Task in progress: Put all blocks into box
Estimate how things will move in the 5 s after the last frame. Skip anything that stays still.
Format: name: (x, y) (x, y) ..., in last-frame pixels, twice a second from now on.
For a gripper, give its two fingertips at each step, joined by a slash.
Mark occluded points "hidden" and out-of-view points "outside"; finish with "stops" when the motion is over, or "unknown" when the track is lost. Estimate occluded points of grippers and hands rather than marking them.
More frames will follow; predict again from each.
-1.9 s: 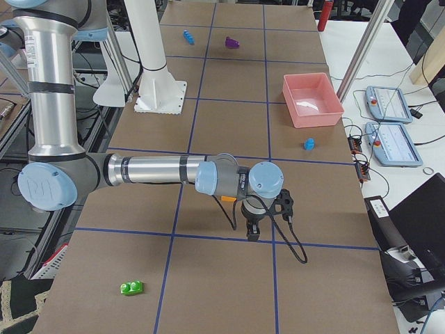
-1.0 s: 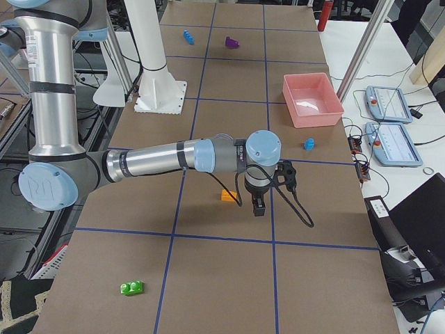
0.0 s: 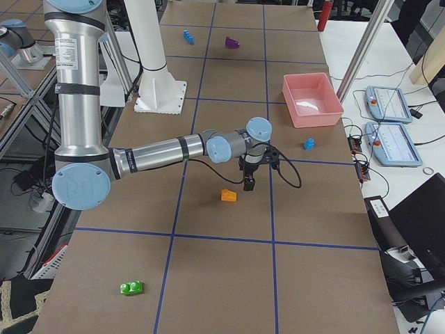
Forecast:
orange block: (229, 196) (229, 196) (229, 195) (237, 185) (245, 176) (260, 155) (281, 126) (300, 101) (309, 96) (317, 91) (312, 100)
purple block: (232, 43) (232, 43) (232, 43) (232, 43) (232, 43) (232, 43) (232, 43) (232, 43) (232, 38) (232, 34) (246, 29)
robot's left gripper: outside/(259, 2) outside/(259, 2) outside/(260, 2) outside/(261, 1) (261, 9)/(259, 15) (244, 25)/(243, 31) (238, 35)/(236, 42) (236, 38)/(234, 44) (232, 41)/(230, 44) (229, 36)/(228, 38) (245, 29)/(245, 32)
robot's right gripper: (242, 171)/(246, 189) (234, 178)/(237, 196) (229, 185)/(232, 202) (227, 191)/(228, 198) (239, 179)/(240, 186) (265, 146)/(266, 153) (293, 108)/(294, 114) (307, 97)/(308, 103) (314, 91)/(316, 97) (318, 90)/(320, 94) (318, 86)/(321, 93)

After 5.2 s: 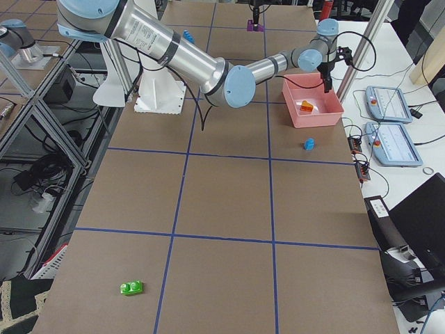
purple block: (255, 26) (283, 37) (300, 47) (310, 58) (311, 64) (309, 69) (308, 77) (302, 97) stops
small blue block: (309, 144) (309, 144) (309, 144) (309, 144) (309, 144) (309, 144) (311, 143) (318, 139) (319, 124) (321, 109) (321, 96)
robot's left gripper: (254, 28)/(254, 30) (283, 35)/(284, 37) (306, 48)/(308, 50) (314, 57)/(316, 59) (311, 66)/(313, 69) (310, 69)/(312, 71) (309, 72)/(311, 74) (310, 73)/(313, 77) (309, 64)/(314, 71) (290, 43)/(292, 52) (256, 20)/(254, 29)
robot's right gripper: (322, 81)/(325, 93) (323, 101)/(330, 114) (313, 129)/(322, 143) (302, 129)/(311, 141) (303, 136)/(312, 147) (301, 138)/(309, 149) (304, 141)/(309, 149) (314, 139)/(317, 143) (324, 114)/(327, 118) (321, 96)/(323, 101) (317, 96)/(319, 100)

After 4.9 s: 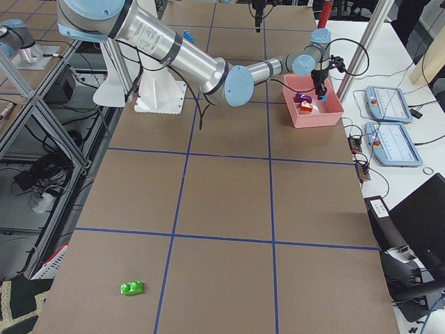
small blue block: (322, 95) (318, 101) (315, 105) (312, 108) stops
robot's left gripper: (259, 22)/(257, 30) (240, 11)/(236, 20) (226, 8)/(220, 15) (213, 16)/(207, 23) (205, 25)/(198, 32) (201, 26)/(194, 33) (194, 30)/(187, 37) (194, 32)/(186, 38) (191, 34)/(185, 39) (188, 37)/(186, 39) (187, 37)/(185, 38)
robot's right gripper: (317, 95)/(320, 100) (316, 97)/(318, 101) (315, 92)/(319, 101) (308, 90)/(312, 102) (283, 100)/(286, 112) (260, 116)/(264, 128) (252, 132)/(257, 144) (249, 142)/(255, 155) (250, 147)/(256, 160) (251, 149)/(258, 163) (247, 165)/(256, 181)

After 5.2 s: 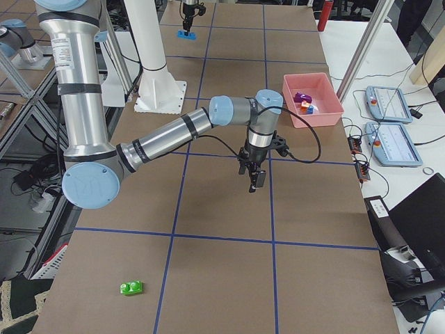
long blue block: (186, 35) (206, 37) (226, 40) (258, 43) (294, 45) (317, 51) (317, 63) (317, 76) (317, 84) (316, 92) (316, 100)
green block: (131, 288) (131, 288) (131, 288) (131, 288) (131, 288) (131, 288) (131, 288) (131, 288) (161, 269) (194, 248) (228, 226)
robot's left gripper: (188, 34)/(187, 35) (199, 34)/(197, 35) (224, 39)/(224, 40) (259, 41)/(259, 42) (301, 43)/(303, 44) (322, 50)/(325, 51) (318, 70)/(320, 71) (317, 74)/(319, 76) (315, 71)/(321, 76) (311, 66)/(317, 73) (296, 56)/(301, 63)
robot's right gripper: (242, 175)/(251, 192) (217, 208)/(226, 228) (189, 235)/(196, 258) (170, 244)/(175, 268) (160, 257)/(165, 282) (145, 271)/(149, 297) (137, 272)/(140, 297) (136, 275)/(138, 296) (141, 280)/(142, 289) (167, 264)/(169, 273) (237, 217)/(240, 226)

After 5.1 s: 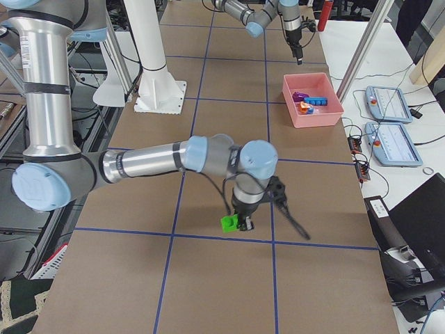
green block: (234, 223) (287, 151) (303, 118) (311, 105) (315, 107) (320, 108) hidden hidden hidden hidden hidden
robot's left gripper: (294, 55)/(298, 62) (286, 38)/(288, 45) (272, 21)/(271, 30) (256, 5)/(252, 13) outside/(250, 2) outside outside outside stops
robot's right gripper: (249, 207)/(252, 216) (295, 143)/(298, 150) (308, 108)/(310, 114) (317, 88)/(318, 92) (322, 86)/(323, 90) (325, 79)/(330, 89) (324, 91)/(334, 104) (303, 145)/(314, 163) (262, 208)/(269, 232) (230, 226)/(231, 253) (227, 208)/(226, 233)

